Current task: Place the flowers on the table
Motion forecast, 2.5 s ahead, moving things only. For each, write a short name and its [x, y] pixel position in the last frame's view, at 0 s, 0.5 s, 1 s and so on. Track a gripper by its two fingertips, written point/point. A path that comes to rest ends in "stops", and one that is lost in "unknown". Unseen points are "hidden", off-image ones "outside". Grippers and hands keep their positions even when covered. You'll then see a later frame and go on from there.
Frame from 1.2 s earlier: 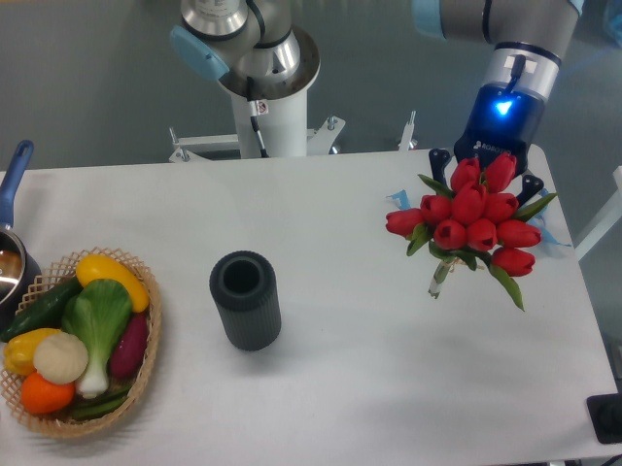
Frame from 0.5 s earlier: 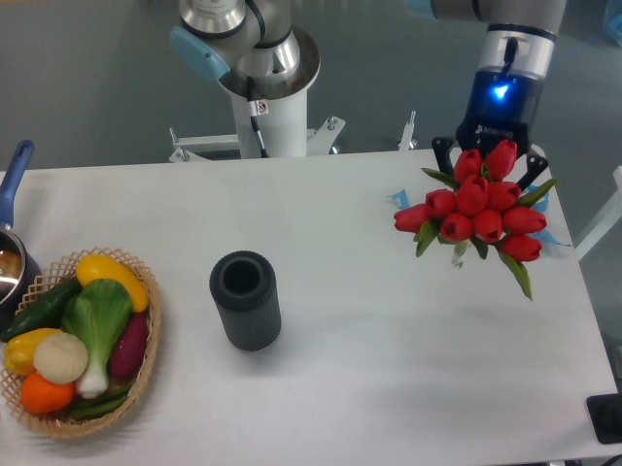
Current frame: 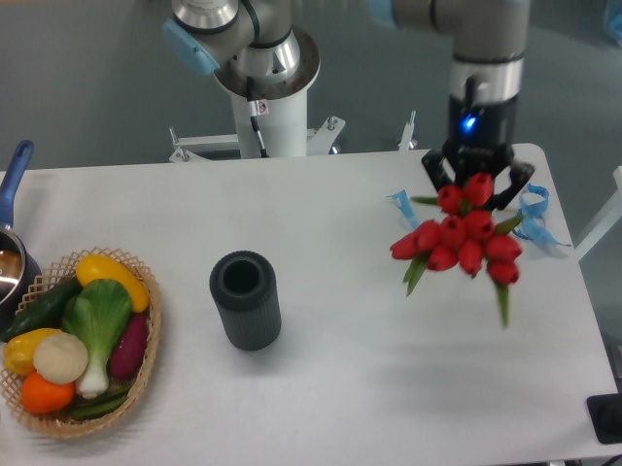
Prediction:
red tulip bouquet: [462, 238] [448, 281] [437, 319] [435, 341] [434, 349] [434, 349]
gripper: [480, 227]/[460, 223] [451, 267]/[436, 260] [453, 313]/[439, 304] [451, 325]/[437, 316] [489, 327]/[440, 298] [555, 259]/[495, 235]

